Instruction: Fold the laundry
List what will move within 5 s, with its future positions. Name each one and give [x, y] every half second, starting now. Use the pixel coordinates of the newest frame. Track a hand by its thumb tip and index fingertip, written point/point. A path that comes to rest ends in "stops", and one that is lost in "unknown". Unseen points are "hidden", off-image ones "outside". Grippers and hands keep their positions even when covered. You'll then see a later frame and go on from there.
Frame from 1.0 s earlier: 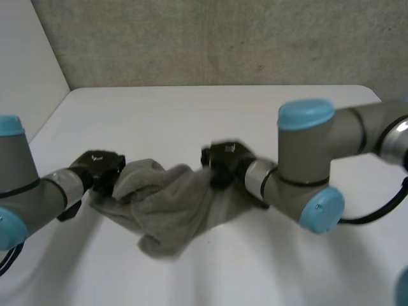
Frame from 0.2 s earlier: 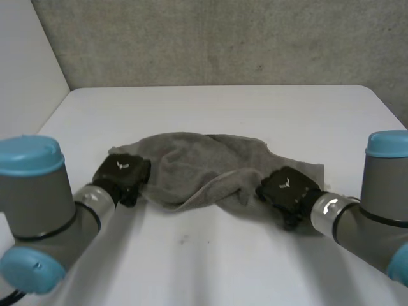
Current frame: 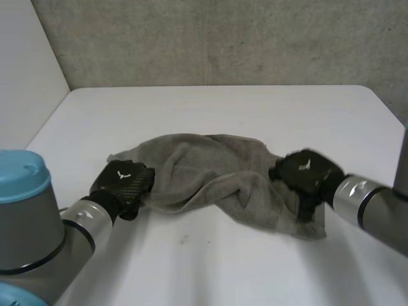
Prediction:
gray towel: [221, 181] [227, 182] [227, 165] [224, 127] [230, 91] [226, 140] [224, 159] [225, 160] [225, 161] [212, 120] [199, 80]
left hand: [139, 207]/[150, 190] [126, 181]/[136, 164] [119, 144]/[129, 128] [125, 81]/[130, 68] [130, 110]/[136, 97] [127, 167]/[135, 154] [120, 178]/[129, 165] [118, 177]/[126, 165] [117, 177]/[125, 164] [99, 132]/[105, 117] [81, 86]/[86, 69]
right hand: [303, 220]/[273, 178] [265, 201]/[251, 176] [269, 150]/[259, 135] [295, 86]/[288, 72] [293, 116]/[285, 103] [300, 176]/[292, 159] [323, 192]/[312, 170] [314, 191]/[300, 173] [296, 188]/[280, 177] [310, 133]/[298, 119] [325, 79]/[316, 62]

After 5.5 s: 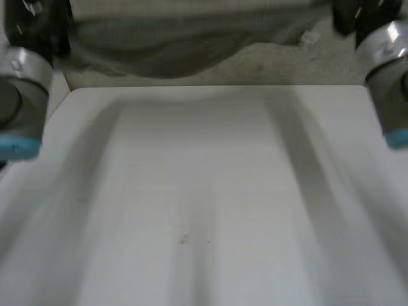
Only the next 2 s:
gray towel: [186, 40] [190, 106] [194, 172] [192, 180] [193, 182]
left hand: [64, 41]/[66, 22] [83, 100]/[87, 85] [103, 158]/[109, 147] [117, 155]/[123, 144] [99, 164]/[109, 120]
right hand: [340, 24]/[335, 5] [319, 83]/[313, 68] [299, 142]/[292, 130] [271, 154]/[263, 142] [319, 173]/[302, 131]

